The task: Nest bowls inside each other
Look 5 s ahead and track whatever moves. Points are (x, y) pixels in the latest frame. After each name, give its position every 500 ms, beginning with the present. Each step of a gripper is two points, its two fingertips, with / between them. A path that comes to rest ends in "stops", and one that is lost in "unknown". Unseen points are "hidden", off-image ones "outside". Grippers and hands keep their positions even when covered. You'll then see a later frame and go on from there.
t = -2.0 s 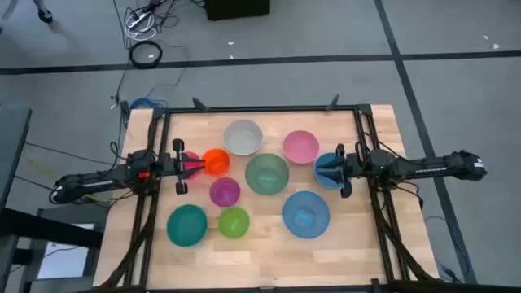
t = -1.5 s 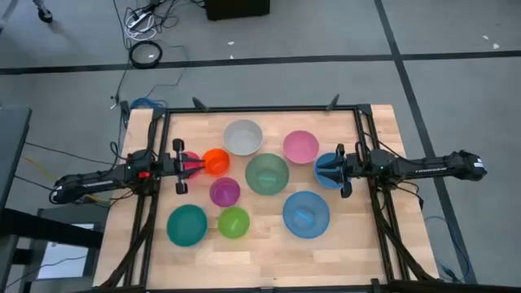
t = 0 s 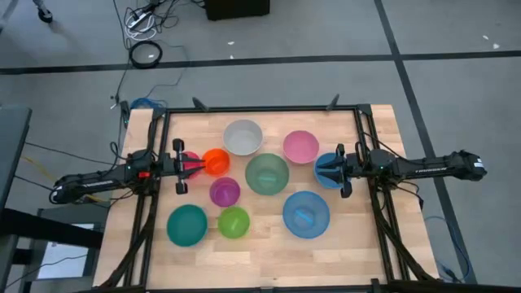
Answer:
robot's left gripper: (205, 163)/(206, 168) (204, 161)/(204, 166) (195, 154)/(194, 159) (189, 149)/(188, 153) (211, 152)/(212, 157) (222, 161)/(222, 166) (208, 153)/(208, 159) (193, 148)/(194, 153) (186, 142)/(189, 147) stops
robot's right gripper: (318, 173)/(317, 168) (319, 171)/(318, 166) (328, 162)/(326, 157) (320, 159)/(320, 155) (299, 151)/(301, 147) (287, 162)/(291, 156) (276, 165)/(282, 159) (282, 172)/(289, 166) (285, 180)/(292, 174) (278, 179)/(285, 174) (281, 175)/(281, 175)

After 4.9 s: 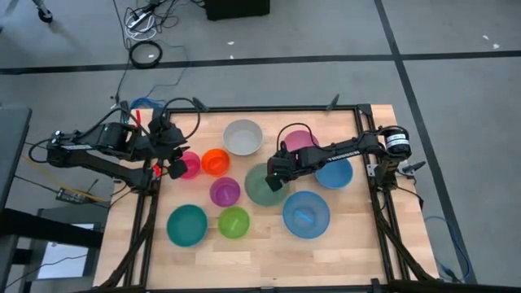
large translucent green bowl: (266, 184) (267, 183) (284, 197) (301, 211) (304, 214) (304, 213) (304, 214) (302, 216) stops
robot's left gripper: (187, 142)/(190, 147) (188, 142)/(190, 147) (188, 142)/(191, 147) (203, 146)/(205, 151) (208, 145)/(210, 150) (224, 146)/(225, 152) (235, 150)/(236, 156) stops
robot's right gripper: (282, 175)/(282, 175) (280, 170)/(280, 170) (308, 194)/(308, 194) (314, 195)/(314, 195) (316, 199)/(320, 194) (314, 192)/(320, 186) (314, 201)/(318, 197) (315, 194)/(317, 192) (320, 202)/(320, 202) (318, 205)/(318, 205) (316, 200)/(316, 200)

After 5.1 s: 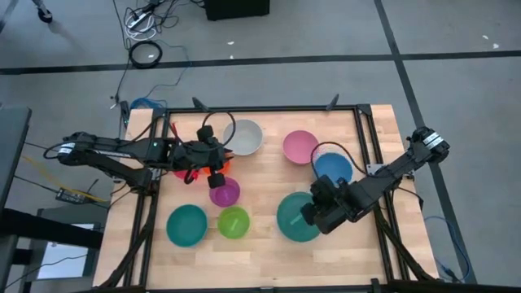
robot's left gripper: (233, 151)/(234, 156) (236, 149)/(237, 155) (234, 150)/(236, 156) (234, 150)/(236, 156) (233, 149)/(234, 154) (234, 146)/(234, 151) (241, 139)/(241, 145) (237, 146)/(237, 153) (240, 147)/(239, 155) (242, 151)/(242, 152) (250, 148)/(250, 148)
robot's right gripper: (310, 197)/(310, 197) (293, 194)/(293, 194) (291, 196)/(291, 196) (289, 195)/(289, 195) (296, 180)/(296, 180) (312, 168)/(312, 168) (313, 167)/(313, 167) (312, 176)/(313, 174) (307, 184)/(308, 182) (306, 181)/(308, 179) (312, 171)/(313, 170)

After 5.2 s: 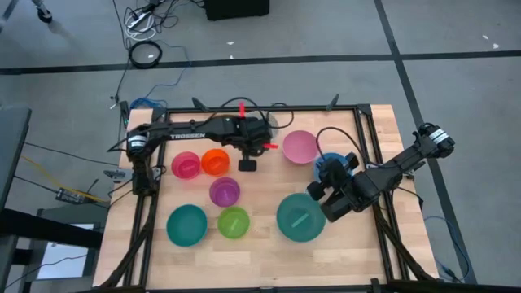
light grey bowl: (256, 130) (282, 183) (295, 196) (298, 207) (299, 213) stops
robot's left gripper: (257, 149)/(257, 149) (267, 201)/(267, 202) (282, 209)/(281, 210) (288, 212)/(287, 215) (286, 217)/(284, 221) (222, 186)/(222, 190) (191, 195)/(191, 199) (185, 207)/(185, 210) (186, 203)/(185, 206) (187, 202)/(186, 208) (185, 206)/(185, 212)
robot's right gripper: (317, 165)/(319, 164) (327, 155)/(329, 154) (327, 153)/(329, 152) (328, 153)/(329, 152) (328, 153)/(330, 152) (328, 157)/(329, 156) stops

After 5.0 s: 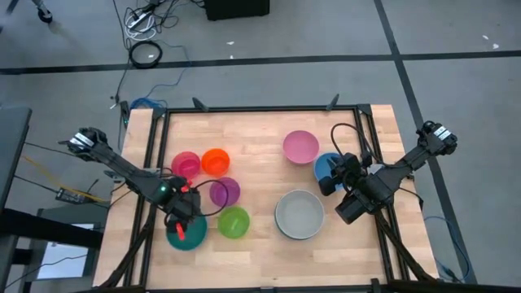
teal bowl: (186, 229) (184, 230) (243, 195) (284, 204) (293, 210) (298, 212) stops
robot's left gripper: (185, 206)/(185, 212) (187, 210)/(187, 211) (239, 171)/(239, 171) (281, 179)/(281, 180) (290, 189)/(290, 192) (289, 181)/(291, 190) (252, 154)/(253, 164) (223, 131)/(226, 142) (207, 123)/(211, 134) stops
robot's right gripper: (327, 161)/(330, 159) (327, 161)/(330, 159) (328, 160)/(330, 158) (328, 159)/(331, 157) (329, 159)/(331, 157) (328, 162)/(331, 160) (330, 168)/(333, 166) (320, 172)/(324, 169) (315, 172)/(319, 170) (313, 171)/(317, 169) (306, 176)/(310, 174)

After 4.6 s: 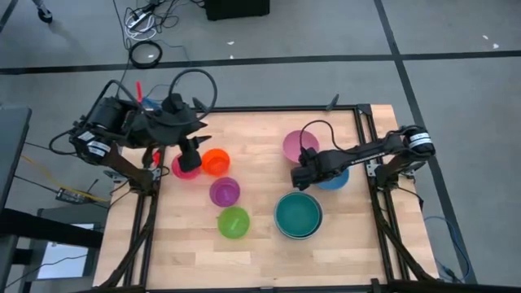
medium blue bowl: (331, 172) (330, 172) (329, 168) (319, 169) (304, 186) (301, 196) (299, 206) stops
light pink bowl: (301, 147) (301, 147) (297, 144) (290, 140) (290, 140) (290, 140) (290, 140) (289, 140) (292, 141) (298, 154) (303, 190)
robot's right gripper: (312, 171)/(315, 168) (307, 177)/(311, 175) (310, 175)/(310, 175) (306, 176)/(306, 176) (293, 213)/(293, 212) (293, 215)/(295, 209) (286, 152)/(291, 149) (281, 158)/(285, 154) (284, 156)/(285, 154) (285, 161)/(285, 161) (300, 209)/(300, 209)

